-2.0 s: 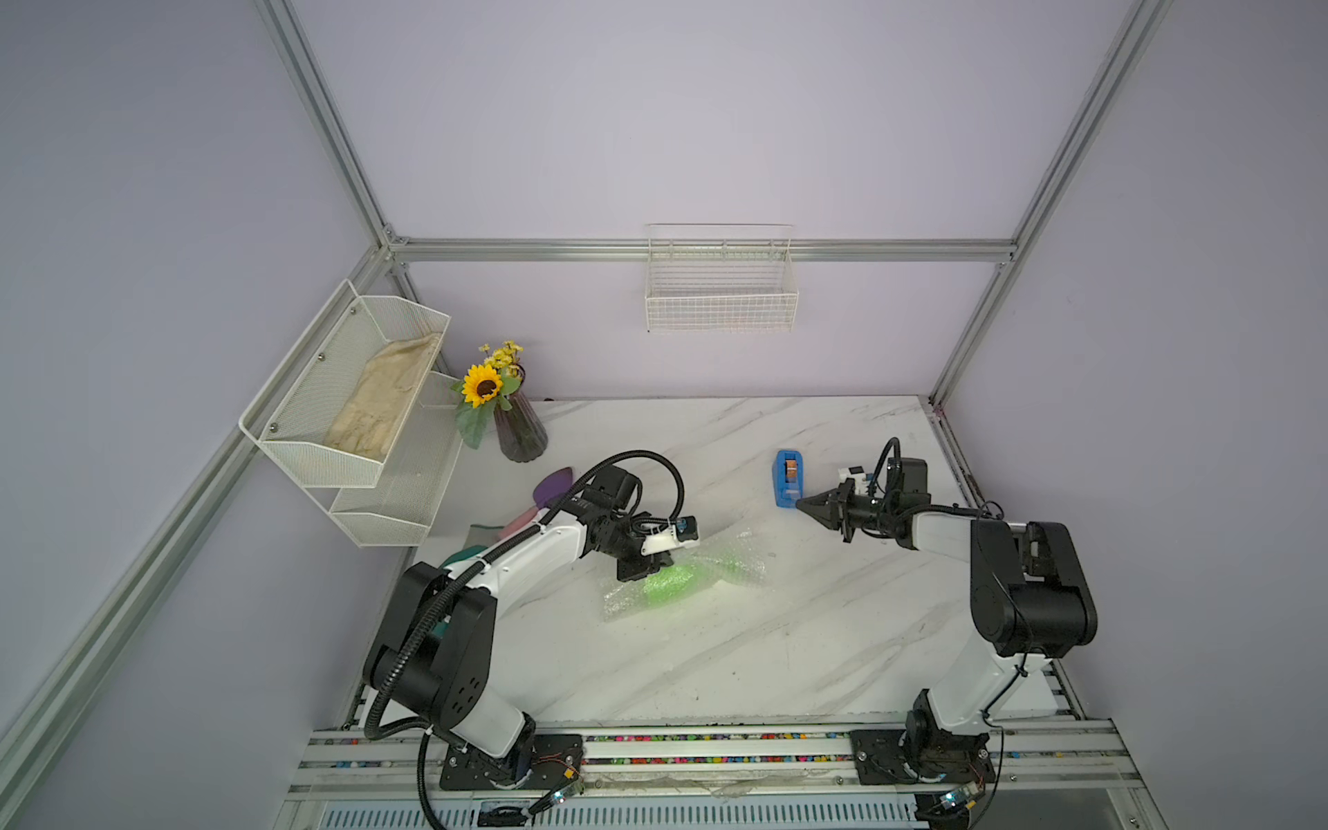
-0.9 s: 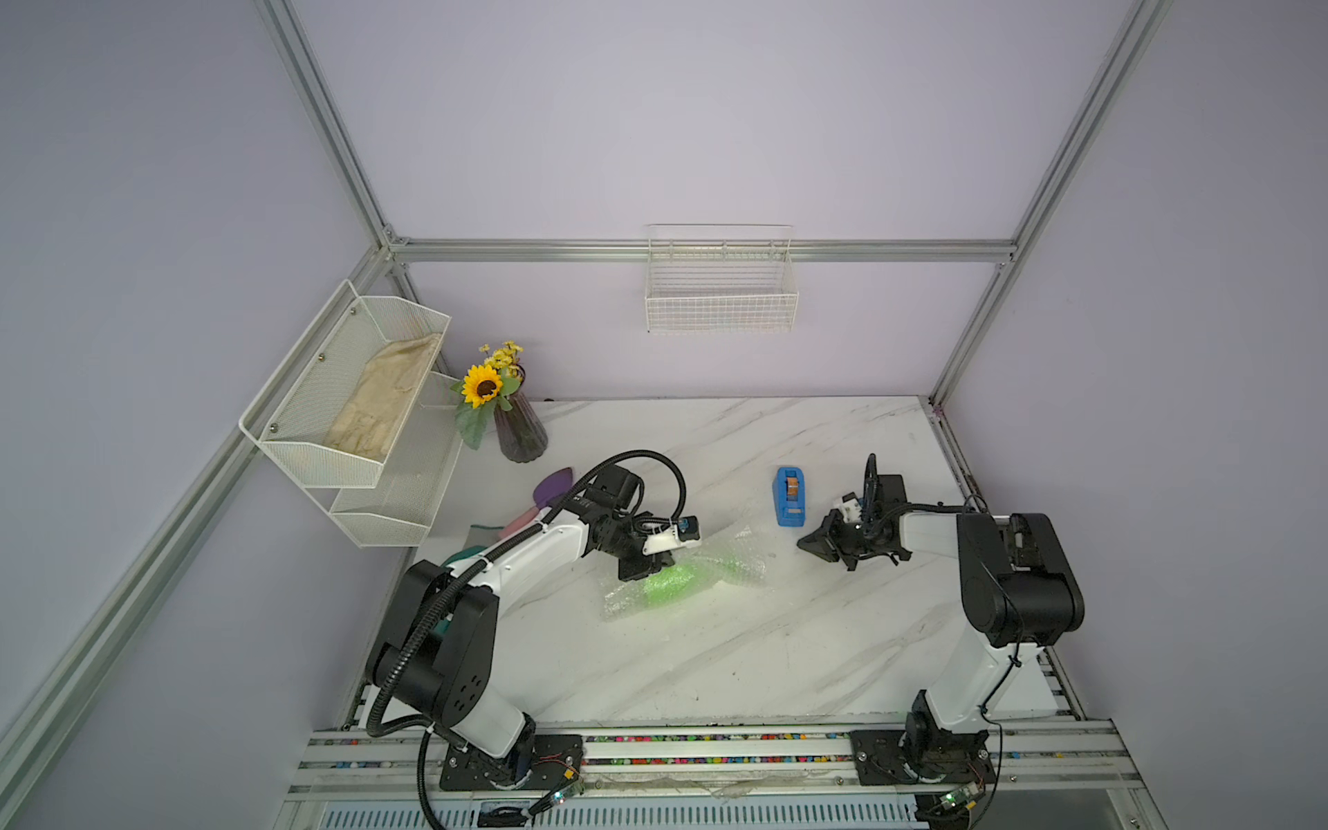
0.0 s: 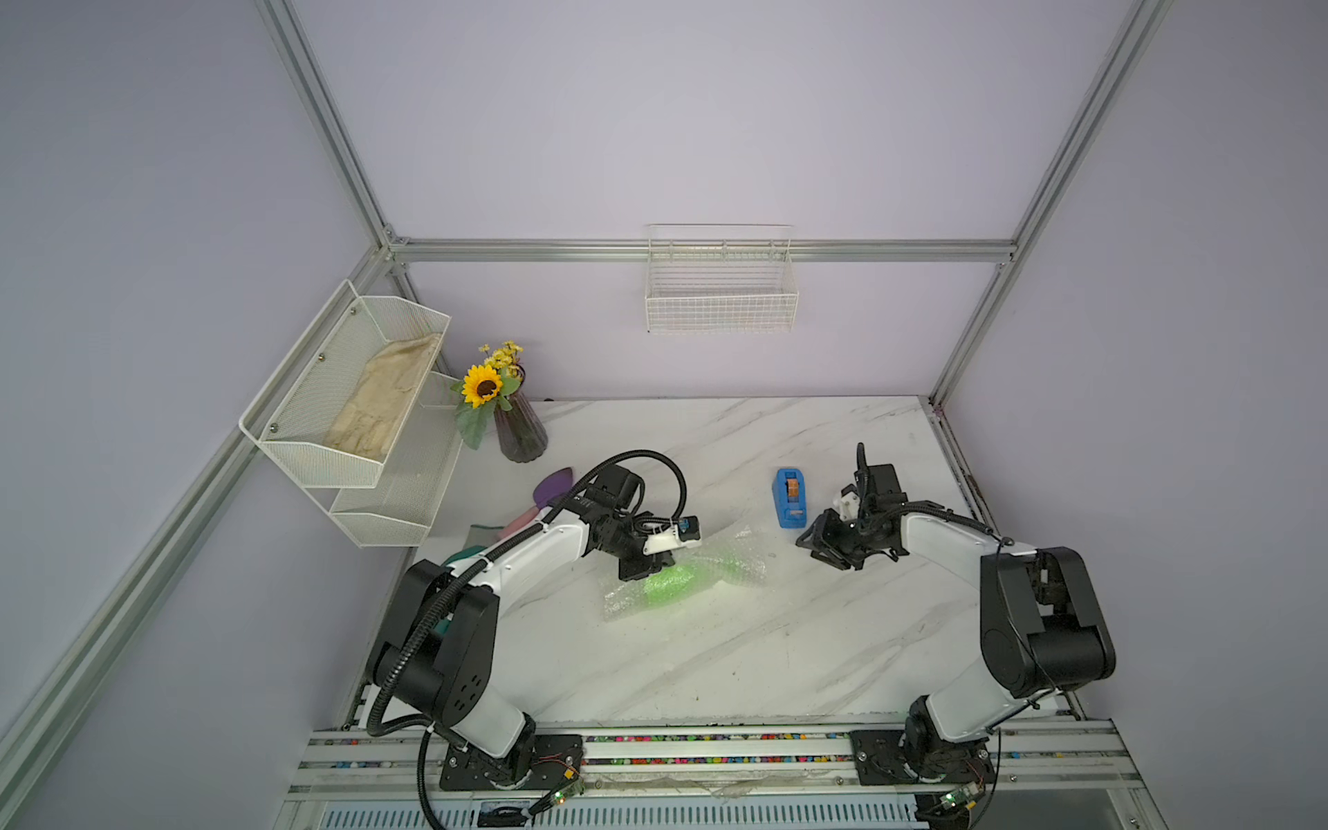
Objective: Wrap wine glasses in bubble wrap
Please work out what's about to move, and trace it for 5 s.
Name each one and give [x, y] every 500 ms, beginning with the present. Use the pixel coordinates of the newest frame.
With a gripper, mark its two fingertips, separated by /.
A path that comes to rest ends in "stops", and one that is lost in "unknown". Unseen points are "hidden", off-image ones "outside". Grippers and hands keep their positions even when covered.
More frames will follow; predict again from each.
robot's right gripper: [798, 543]/[812, 554] [793, 534]/[811, 545] [791, 522]/[805, 526] [793, 520]/[800, 523] [793, 523]/[796, 524] [800, 523]/[800, 523] [820, 533]/[821, 533] [795, 492]/[796, 492] [745, 513]/[745, 513] [711, 558]/[711, 558] [689, 565]/[689, 565]

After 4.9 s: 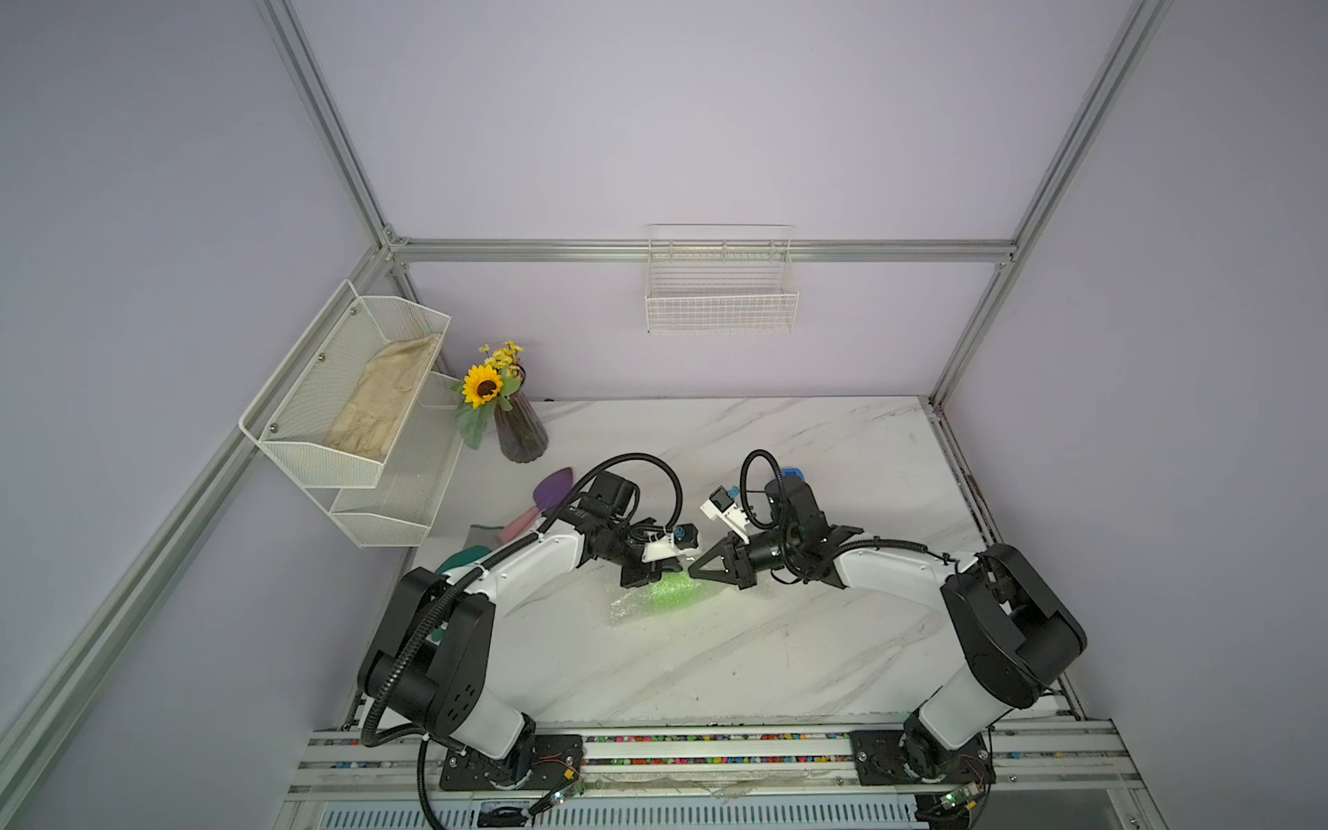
robot's right gripper: [691, 572]/[691, 572] [688, 553]/[688, 553] [690, 542]/[698, 533] [688, 521]/[693, 517] [706, 566]/[707, 565] [707, 531]/[713, 527] [689, 551]/[689, 551] [689, 533]/[698, 526] [682, 559]/[695, 543] [678, 563]/[686, 553] [681, 571]/[690, 551]

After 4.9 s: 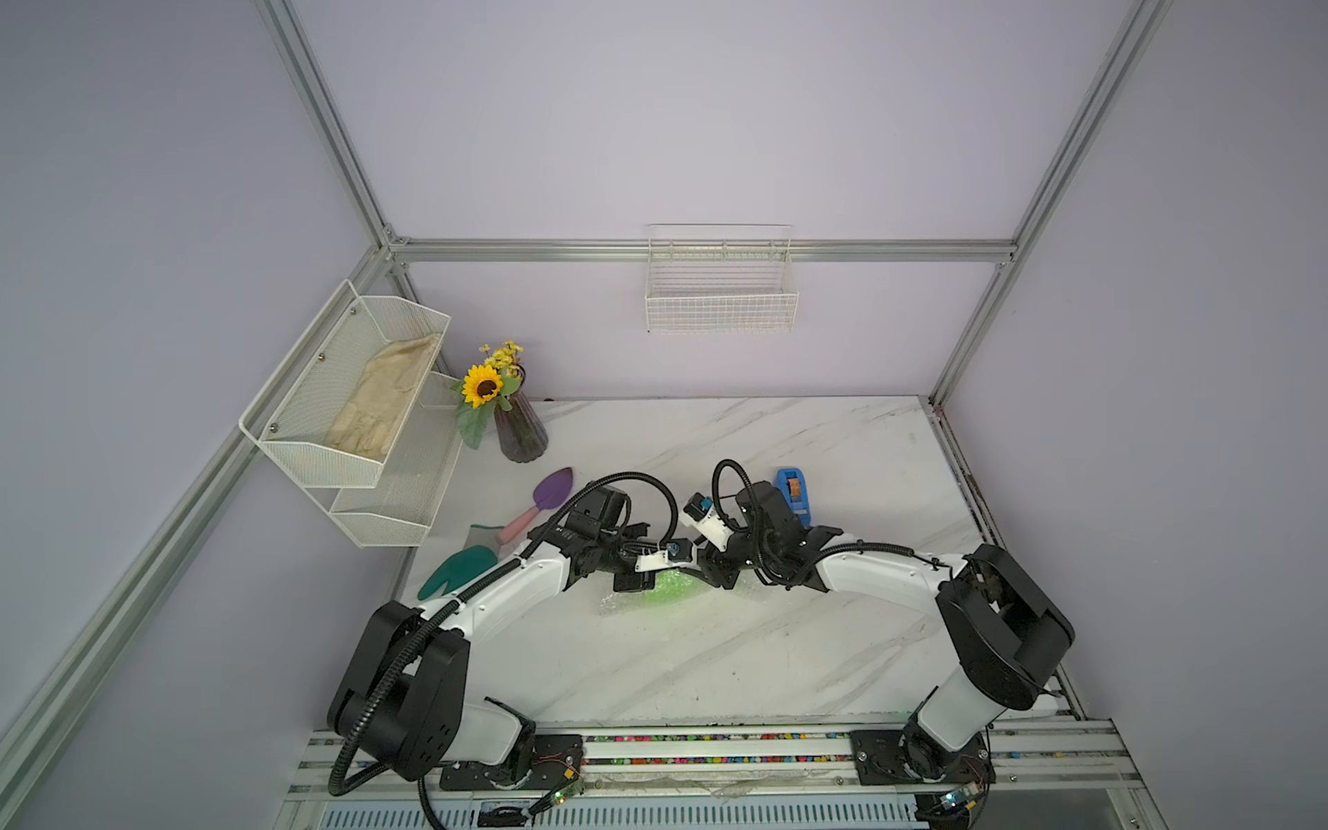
green wine glass in bubble wrap: [681, 583] [682, 578] [684, 577] [685, 574] [682, 579] [679, 587] [677, 586] [679, 549] [681, 513] stops
robot's left gripper: [674, 565]/[674, 566] [678, 563]/[678, 564] [678, 561]/[677, 563] [677, 553]/[677, 554] [674, 576]/[673, 577] [678, 577]/[678, 578] [679, 577]/[679, 579] [641, 479]/[660, 521] [599, 459]/[628, 511] [634, 479]/[644, 536] [638, 495]/[644, 522]
robot's right gripper: [679, 568]/[688, 552] [682, 578]/[695, 550] [689, 568]/[702, 536] [718, 499]/[736, 479] [705, 580]/[712, 542] [695, 599]/[698, 556] [684, 585]/[684, 581] [701, 559]/[701, 558] [716, 525]/[716, 524] stops

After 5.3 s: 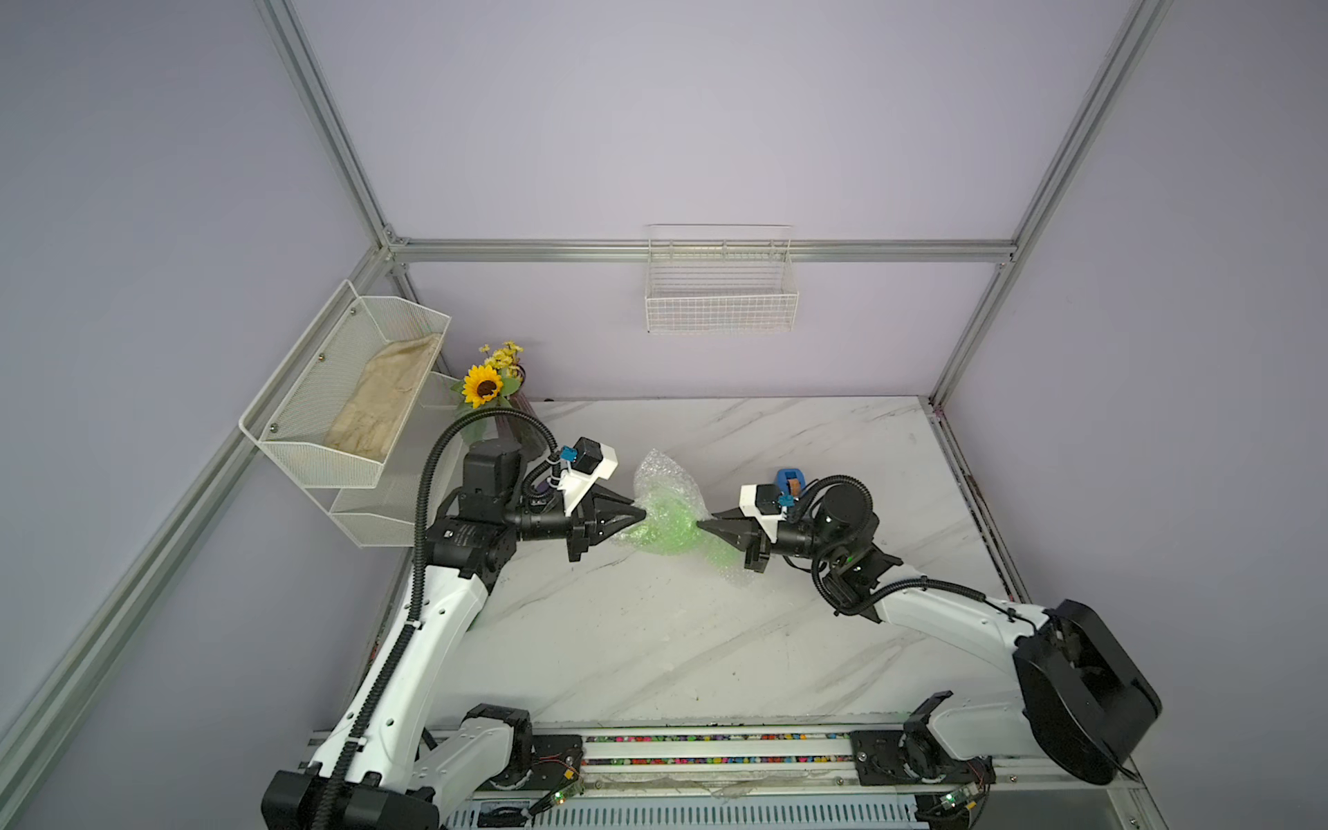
green wine glass in bubble wrap: [676, 515] [666, 552] [675, 581] stops
robot's left gripper: [643, 507]/[644, 512] [658, 535]/[659, 535] [689, 550]/[689, 551] [694, 563]/[697, 568] [669, 539]/[684, 564] [672, 573]/[673, 574] [665, 548]/[679, 569] [671, 507]/[692, 536] [698, 528]/[710, 546] [679, 552]/[679, 553] [682, 569]/[683, 570]
robot's right gripper: [699, 523]/[699, 521] [676, 560]/[676, 559] [685, 590]/[690, 569] [694, 587]/[695, 583] stops

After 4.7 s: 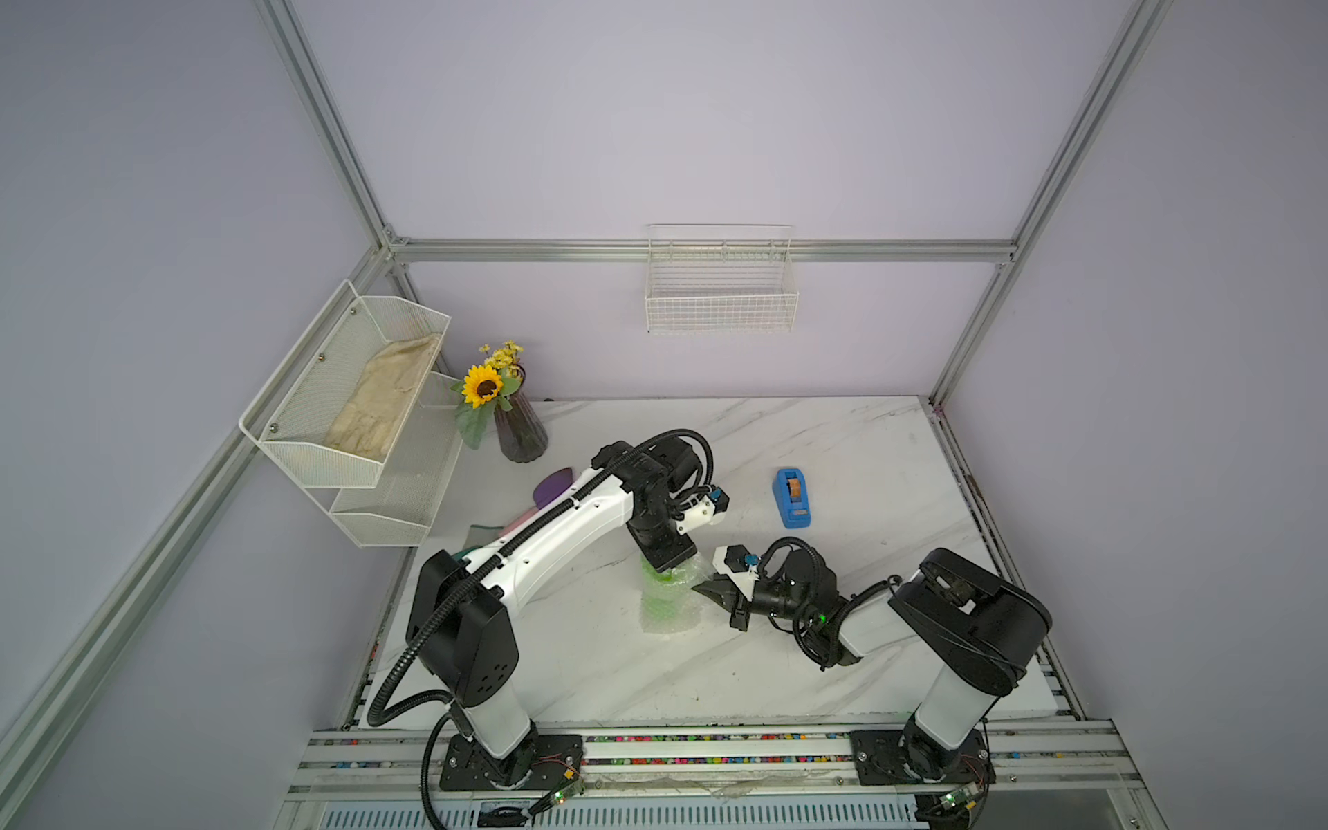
green wine glass in bubble wrap: [670, 583] [669, 583] [666, 582] [675, 585] [690, 592] [689, 593] [681, 555] [678, 546] [685, 560] stops
robot's left gripper: [675, 563]/[675, 564] [677, 563]/[684, 573] [641, 484]/[671, 520] [587, 466]/[638, 496] [524, 491]/[579, 493] [525, 486]/[580, 486] [519, 492]/[574, 491] [525, 497]/[579, 496] [529, 508]/[582, 507] [530, 507]/[583, 506] [504, 521]/[559, 517]
robot's right gripper: [692, 585]/[693, 584] [692, 582]/[692, 581] [691, 584]/[692, 580] [709, 568]/[727, 521] [744, 502]/[773, 478] [686, 575]/[707, 563] [684, 557]/[684, 557] [691, 544]/[692, 543] [697, 602]/[708, 576] [701, 588]/[725, 545] [789, 493]/[839, 473]

